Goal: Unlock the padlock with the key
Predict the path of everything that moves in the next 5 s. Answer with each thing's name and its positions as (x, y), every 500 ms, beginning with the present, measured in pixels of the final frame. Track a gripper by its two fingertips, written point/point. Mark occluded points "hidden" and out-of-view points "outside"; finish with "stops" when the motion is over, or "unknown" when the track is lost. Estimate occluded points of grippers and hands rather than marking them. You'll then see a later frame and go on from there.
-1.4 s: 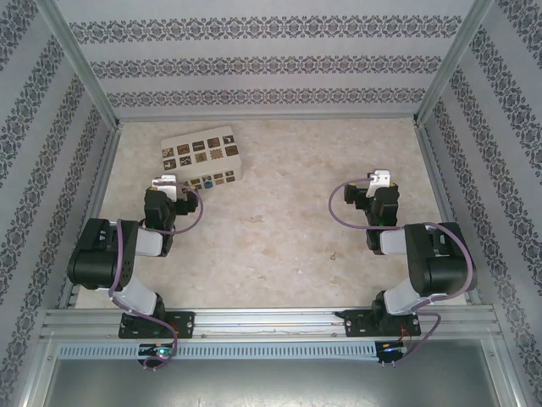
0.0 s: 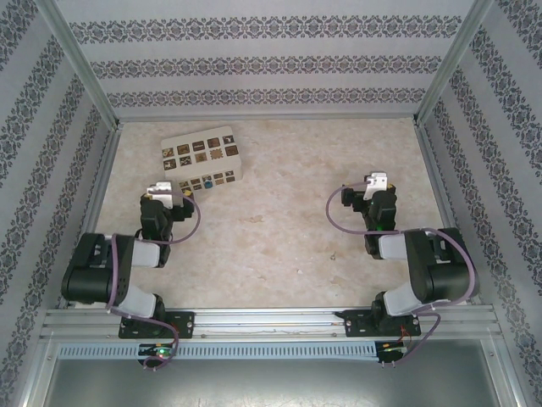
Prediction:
beige box with picture tiles: (202, 159) (202, 159) (202, 159) (202, 159) (203, 159) (218, 163) (236, 169) (254, 175) stops
small blue padlock: (208, 184) (208, 184) (208, 184) (209, 184) (209, 184) (219, 189) (232, 194) (244, 200) stops
robot's left gripper: (156, 193)/(186, 193) (133, 160)/(163, 150) (132, 161)/(150, 141) (157, 160)/(167, 142) (164, 156)/(172, 143) (180, 154)/(189, 144) (215, 153)/(225, 146) (233, 152)/(243, 146) (224, 144)/(238, 138) (196, 147)/(215, 142) (184, 189)/(205, 183)
robot's right gripper: (351, 183)/(380, 184) (356, 168)/(387, 171) (340, 173)/(364, 178) (339, 176)/(364, 182) (341, 177)/(367, 184) (339, 180)/(365, 186) (337, 182)/(362, 187) (337, 181)/(363, 187) (339, 180)/(365, 187) (335, 187)/(363, 191) (319, 213)/(346, 212)

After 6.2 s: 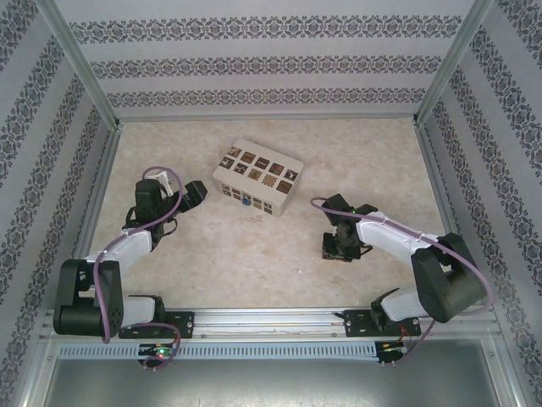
small metal key: hidden hidden hidden hidden hidden (269, 159) (267, 158) (264, 157) (261, 156) (252, 152) (242, 148)
robot's left gripper: (183, 196)/(203, 186) (183, 196)/(203, 186) (183, 196)/(203, 186) (182, 180)/(202, 173) (201, 158)/(214, 153) (237, 154)/(246, 151) (253, 153)/(259, 149) (260, 149)/(262, 147) (258, 144)/(258, 144) (241, 136)/(241, 136) (242, 138)/(242, 138)
robot's right gripper: (328, 257)/(337, 259) (330, 259)/(336, 260) (332, 258)/(333, 258) (330, 240)/(330, 240) (305, 191)/(305, 191) (275, 163)/(275, 162) (267, 160)/(267, 160) (265, 159)/(265, 159) (264, 158)/(270, 155) (265, 146)/(270, 142) (245, 150)/(247, 148)

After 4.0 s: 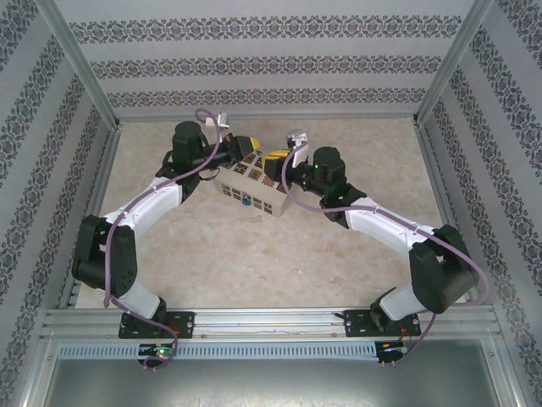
small metal key: (261, 156) (252, 152) (242, 148) (239, 148) hidden hidden hidden hidden hidden hidden hidden
robot's left gripper: (258, 144)/(258, 144) (241, 136)/(241, 136) (242, 138)/(242, 138) (242, 139)/(242, 139) (233, 135)/(236, 134) (200, 136)/(211, 126) (197, 163)/(210, 145) (217, 168)/(223, 150) (231, 166)/(234, 154) (233, 158)/(233, 158) (230, 153)/(230, 153)
robot's right gripper: (264, 158)/(271, 155) (265, 146)/(270, 142) (245, 150)/(247, 148) (241, 152)/(242, 151) (246, 153)/(246, 153) (247, 161)/(248, 160) (249, 163)/(249, 162) (245, 163)/(246, 162) (241, 164)/(241, 163) (240, 164)/(241, 162) (241, 170)/(256, 144)

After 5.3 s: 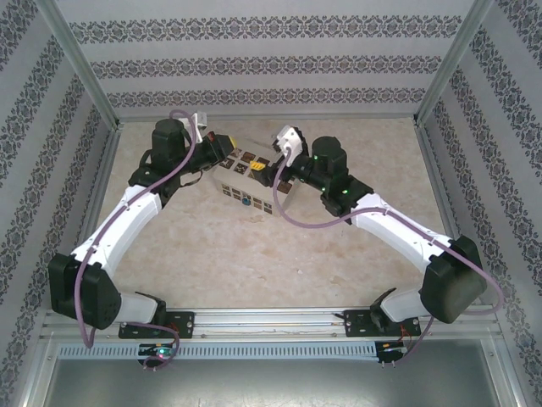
small metal key: (238, 150) (246, 152) (248, 153) (247, 152) (247, 152) (246, 151) (251, 153) (255, 158) (255, 164) (256, 166) (256, 169)
robot's left gripper: (235, 143)/(235, 143) (248, 142)/(248, 142) (250, 143)/(250, 143) (250, 143)/(250, 143) (250, 141)/(250, 141) (247, 139)/(248, 139) (206, 136)/(215, 138) (177, 165)/(202, 167) (181, 192)/(205, 190) (192, 198)/(210, 196) (212, 197)/(227, 197)
robot's right gripper: (253, 161)/(275, 136) (270, 150)/(282, 142) (256, 156)/(262, 153) (250, 155)/(252, 153) (249, 156)/(251, 156) (249, 155)/(249, 155) (254, 161)/(254, 161) (259, 165)/(259, 165) (260, 172)/(260, 172) stops

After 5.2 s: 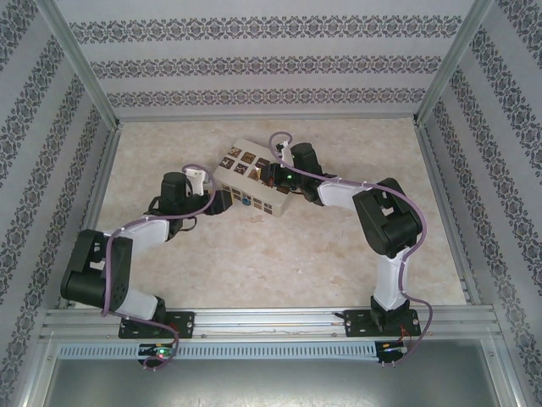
beige box with picture tiles: (257, 176) (257, 176) (257, 176) (257, 176) (258, 176) (258, 175) (259, 174) (260, 174) (264, 175) (271, 171) (274, 168)
small metal key: (257, 170) (257, 170) (257, 170) (257, 170) (257, 170) (257, 170) (257, 170) (258, 171) (265, 176) hidden (269, 210)
robot's left gripper: (220, 195)/(232, 196) (234, 199)/(245, 201) (238, 200)/(247, 201) (239, 201)/(248, 202) (241, 200)/(249, 201) (242, 200)/(250, 201) (245, 199)/(254, 201) (247, 200)/(253, 201) (249, 201)/(254, 202) (256, 196)/(261, 196) (259, 192)/(264, 191)
robot's right gripper: (259, 174)/(260, 174) (259, 174)/(260, 174) (259, 174)/(260, 174) (259, 174)/(259, 174) (259, 174)/(260, 174) (260, 174)/(260, 174) (261, 172)/(261, 172) (261, 172)/(262, 173) (271, 181)/(271, 181) (280, 206)/(281, 206) (269, 216)/(269, 216)

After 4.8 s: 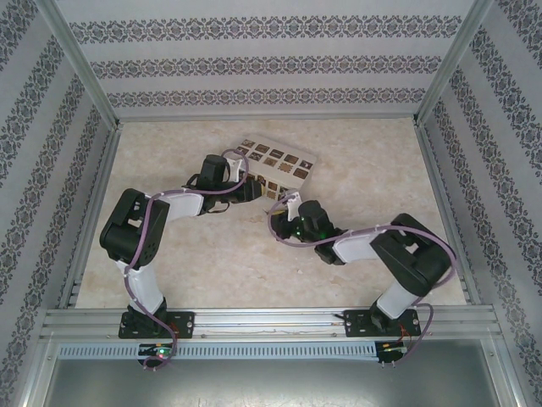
small metal key: (268, 211) (271, 209) (270, 205) (269, 202) (267, 199) (267, 199) (266, 198) (265, 197) (263, 196) stops
robot's right gripper: (270, 216)/(270, 216) (271, 212)/(271, 212) (270, 208)/(271, 207) (270, 204)/(270, 204) (268, 201)/(268, 201) (269, 203)/(270, 203) (268, 201)/(268, 200) (268, 199)/(268, 199) (266, 197)/(266, 197) (266, 194)/(266, 194) (264, 189)/(264, 189)

